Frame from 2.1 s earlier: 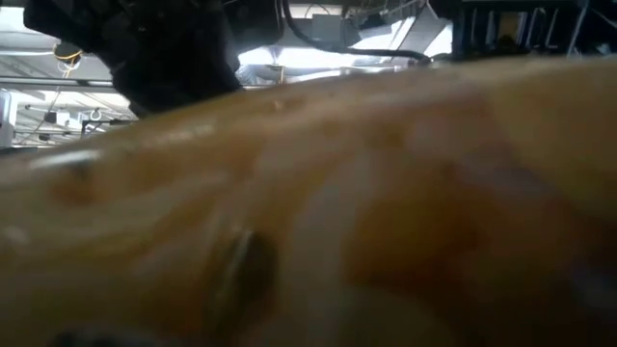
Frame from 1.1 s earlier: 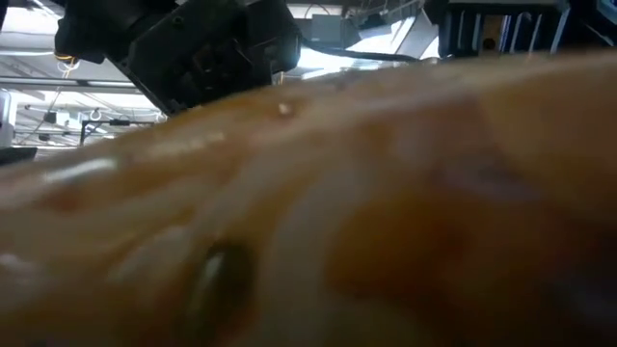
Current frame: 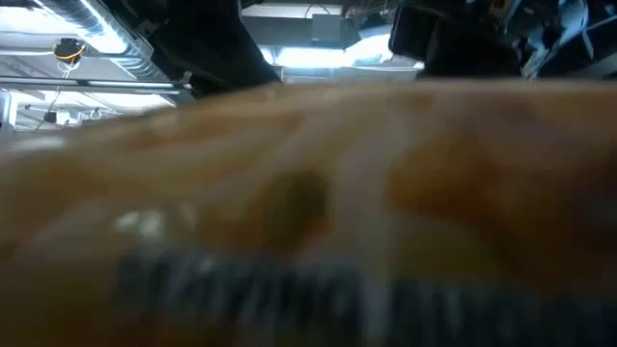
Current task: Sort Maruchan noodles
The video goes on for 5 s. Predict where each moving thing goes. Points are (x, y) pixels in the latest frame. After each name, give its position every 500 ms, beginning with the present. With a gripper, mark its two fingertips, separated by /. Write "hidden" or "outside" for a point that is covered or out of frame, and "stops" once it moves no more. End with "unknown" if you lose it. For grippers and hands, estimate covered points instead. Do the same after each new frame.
yellow Maruchan noodle packet: hidden (390, 39) (368, 63) (353, 87) hidden hidden hidden hidden hidden hidden hidden
robot's left gripper: (289, 126)/(289, 106) (269, 90)/(264, 62) (232, 60)/(209, 23) (266, 103)/(261, 79) (267, 120)/(263, 104) (264, 121)/(260, 106) (265, 119)/(261, 104) (265, 119)/(262, 104) (265, 119)/(262, 104) (267, 119)/(266, 105) (273, 152)/(281, 146)
robot's right gripper: (391, 110)/(390, 115) (387, 20)/(386, 25) (364, 42)/(364, 43) (346, 65)/(346, 65) (338, 107)/(338, 106) (335, 128)/(335, 127) (334, 153)/(334, 152) (336, 128)/(336, 127) (342, 150)/(341, 149) (339, 133)/(339, 132) (339, 130)/(339, 129)

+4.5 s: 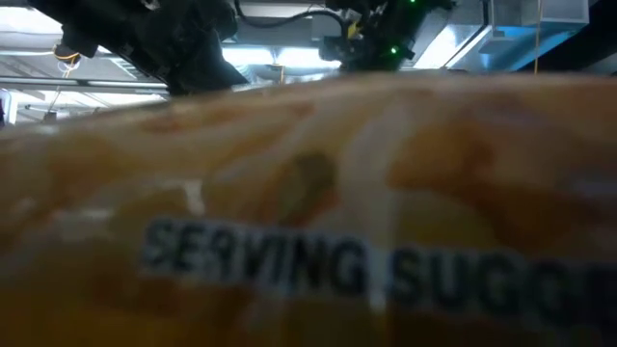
robot's left gripper: (267, 119)/(266, 105) (273, 152)/(281, 146) (293, 172)/(302, 171) (283, 164)/(294, 165) (289, 176)/(300, 178) (289, 177)/(299, 179) (292, 179)/(302, 181) (294, 192)/(305, 194) (292, 186)/(302, 187) (286, 170)/(294, 170) (282, 173)/(289, 174)
robot's right gripper: (339, 133)/(339, 132) (339, 130)/(339, 129) (339, 130)/(339, 129) (344, 117)/(344, 116) (340, 116)/(339, 115) (345, 137)/(345, 136) (345, 140)/(344, 139) (337, 141)/(336, 140) (342, 160)/(342, 159) (341, 160)/(340, 159) (363, 129)/(357, 126)

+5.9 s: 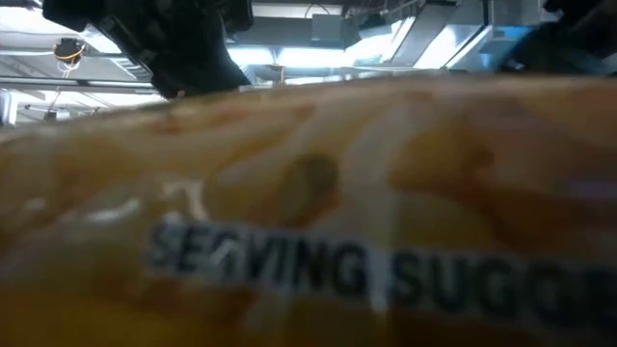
robot's left gripper: (270, 135)/(268, 117) (255, 129)/(247, 107) (254, 130)/(245, 106) (253, 130)/(243, 105) (253, 130)/(243, 105) (257, 130)/(250, 107) (258, 130)/(252, 108) (262, 129)/(258, 109) (262, 129)/(259, 109) (259, 130)/(253, 107) (260, 129)/(254, 105)
robot's right gripper: outside/(553, 84) outside outside outside outside outside outside (611, 110)/(611, 110) outside/(587, 163) outside/(607, 263) outside

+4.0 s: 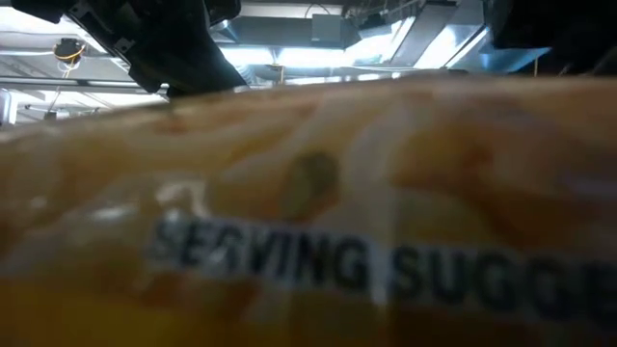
yellow Maruchan noodle packet: (328, 216) (328, 216) (328, 216) (328, 216) (331, 216) (318, 225) (308, 231) stops
yellow Maruchan noodle packet: hidden hidden hidden hidden hidden (516, 159) (519, 150) (526, 143) (542, 142) (540, 142) (520, 141)
robot's left gripper: (262, 129)/(259, 109) (259, 130)/(253, 107) (260, 129)/(254, 105) (261, 129)/(255, 105) (263, 128)/(257, 107) (263, 128)/(258, 107) (264, 127)/(259, 105) (265, 126)/(260, 104) (265, 126)/(260, 104) (265, 126)/(260, 104) (264, 120)/(257, 95)
robot's right gripper: outside/(587, 163) outside/(607, 263) outside outside outside (571, 187)/(571, 187) (515, 89)/(515, 89) (554, 102)/(533, 107) (587, 148)/(511, 162) (575, 212)/(522, 209) (551, 204)/(530, 204)

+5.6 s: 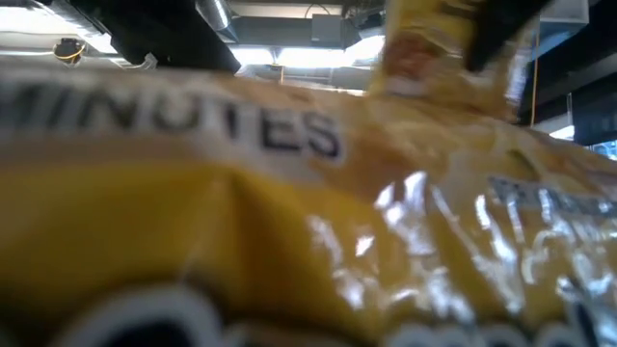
yellow Maruchan noodle packet: (455, 63) (371, 67) (361, 102) hidden hidden hidden hidden hidden hidden hidden hidden
robot's left gripper: (250, 100)/(238, 71) (255, 98)/(246, 72) (255, 99)/(246, 73) (255, 99)/(246, 73) (255, 99)/(246, 73) (255, 99)/(246, 73) (253, 99)/(242, 72) (253, 99)/(243, 72) (254, 99)/(243, 73) (256, 99)/(247, 75) (271, 167)/(280, 158)
robot's right gripper: (467, 64)/(451, 71) (374, 91)/(369, 95) (365, 125)/(362, 129) (365, 163)/(362, 165) (361, 193)/(358, 194) (357, 194)/(354, 194) (361, 191)/(357, 188) (353, 176)/(353, 170) (351, 176)/(353, 169) (374, 142)/(373, 140) (449, 161)/(440, 160)

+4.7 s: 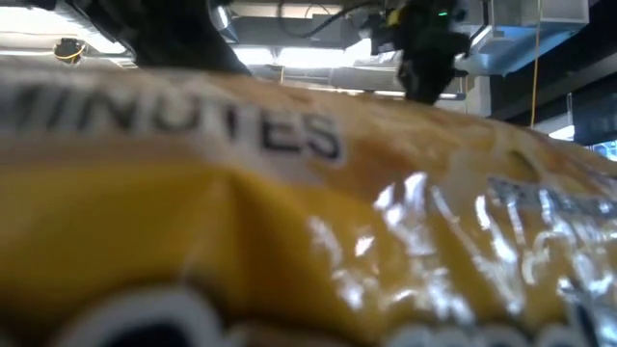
robot's left gripper: (262, 113)/(261, 94) (274, 182)/(286, 179) (271, 188)/(286, 189) (270, 189)/(285, 191) (266, 186)/(282, 189) (266, 156)/(273, 143) (223, 125)/(208, 95) (182, 141)/(141, 100) (122, 174)/(48, 124) (154, 196)/(75, 121) (218, 174)/(211, 83)
robot's right gripper: (415, 122)/(410, 123) (444, 196)/(437, 191) (421, 190)/(416, 189) (414, 183)/(409, 185) (405, 170)/(398, 175) (450, 107)/(429, 128) (443, 33)/(406, 90) (430, 62)/(388, 139) (425, 74)/(387, 150) (439, 86)/(390, 163) (438, 86)/(389, 162)

